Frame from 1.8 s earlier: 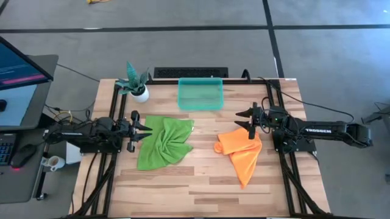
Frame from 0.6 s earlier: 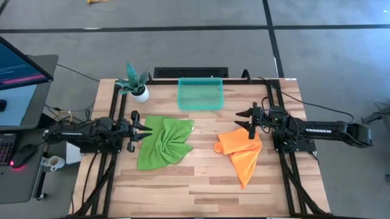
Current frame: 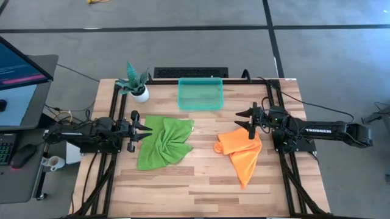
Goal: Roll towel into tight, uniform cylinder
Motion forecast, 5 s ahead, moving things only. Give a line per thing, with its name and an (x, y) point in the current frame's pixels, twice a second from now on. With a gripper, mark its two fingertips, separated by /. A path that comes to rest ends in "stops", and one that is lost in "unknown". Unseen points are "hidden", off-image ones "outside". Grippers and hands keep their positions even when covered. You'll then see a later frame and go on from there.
robot's left gripper: (152, 130)/(152, 134) (153, 126)/(152, 134) (153, 127)/(152, 135) (150, 123)/(148, 132) (148, 118)/(147, 128) (156, 120)/(156, 130) (155, 133)/(154, 142) (151, 153)/(150, 162) (145, 164)/(145, 173) (143, 162)/(143, 171) (144, 164)/(144, 170)

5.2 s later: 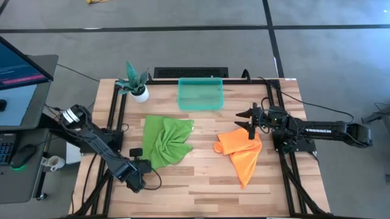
green towel: (165, 141) (165, 142) (165, 145) (165, 149) (164, 153) stops
robot's left gripper: (145, 167)/(145, 168) (151, 171)/(151, 171) (151, 173)/(151, 173) (144, 181)/(144, 181) (138, 186)/(138, 186) (138, 186)/(138, 186) (138, 186)/(138, 186) (139, 185)/(139, 185) (141, 183)/(141, 183) (143, 181)/(143, 181) (145, 180)/(145, 180)
robot's right gripper: (234, 122)/(235, 115) (234, 122)/(235, 115) (234, 122)/(235, 115) (234, 122)/(235, 114) (234, 120)/(234, 113) (223, 136)/(222, 126) (212, 160)/(210, 150) (202, 172)/(200, 162) (199, 176)/(196, 167) (197, 169)/(196, 162) (197, 165)/(197, 164)

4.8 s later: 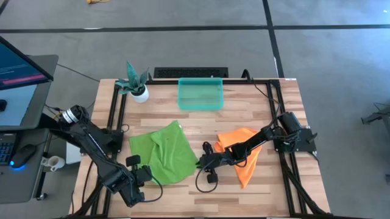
green towel: (163, 155) (166, 155) (169, 155) (175, 152) (179, 147) (177, 140) (173, 127) (172, 122) (174, 134) (176, 147) (177, 154)
robot's left gripper: (145, 180)/(145, 180) (145, 179)/(145, 179) (142, 175)/(142, 175) (139, 160)/(139, 160) (149, 145)/(149, 145) (144, 128)/(144, 128) (141, 112)/(141, 112) (139, 108)/(139, 108) (140, 145)/(140, 145) (139, 168)/(139, 168) (138, 163)/(138, 163)
robot's right gripper: (197, 165)/(196, 162) (199, 167)/(199, 166) (200, 165)/(200, 165) (206, 157)/(206, 157) (210, 139)/(210, 139) (207, 129)/(207, 129) (203, 110)/(203, 110) (202, 117)/(202, 116) (204, 150)/(204, 150) (209, 174)/(209, 173) (211, 175)/(211, 175)

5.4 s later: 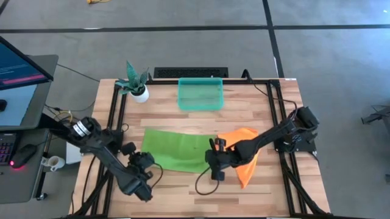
robot's left gripper: (142, 152)/(142, 152) (146, 142)/(146, 142) (147, 143)/(147, 143) (145, 138)/(146, 140) (144, 138)/(147, 141) (155, 146)/(157, 150) (163, 150)/(165, 154) (152, 156)/(155, 160) (138, 159)/(140, 163) (141, 156)/(143, 159) (140, 151)/(141, 153)
robot's right gripper: (209, 159)/(209, 159) (211, 146)/(211, 145) (212, 143)/(212, 143) (210, 139)/(210, 139) (210, 140)/(211, 139) (210, 140)/(213, 135) (216, 140)/(219, 135) (205, 154)/(206, 150) (203, 155)/(204, 153) stops

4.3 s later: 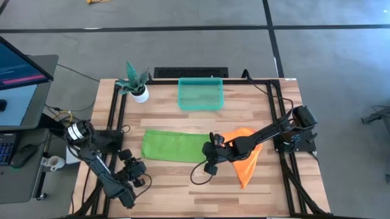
green towel: (179, 147) (179, 146) (179, 146) (179, 147) (178, 149) (179, 150) (179, 150) (179, 150) (179, 150) (172, 151) (163, 152)
robot's left gripper: (141, 158)/(142, 162) (142, 152)/(143, 154) (141, 153)/(142, 154) (141, 155)/(141, 156) (138, 159)/(139, 161) (152, 155)/(153, 156) (163, 148)/(164, 150) (173, 150)/(174, 152) (173, 155)/(174, 157) (163, 163)/(163, 165) (151, 145)/(151, 146)
robot's right gripper: (203, 155)/(204, 153) (204, 155)/(204, 153) (204, 156)/(204, 155) (206, 159)/(207, 158) (207, 160)/(207, 158) (207, 158)/(208, 156) (212, 140)/(212, 138) (214, 128)/(215, 126) stops

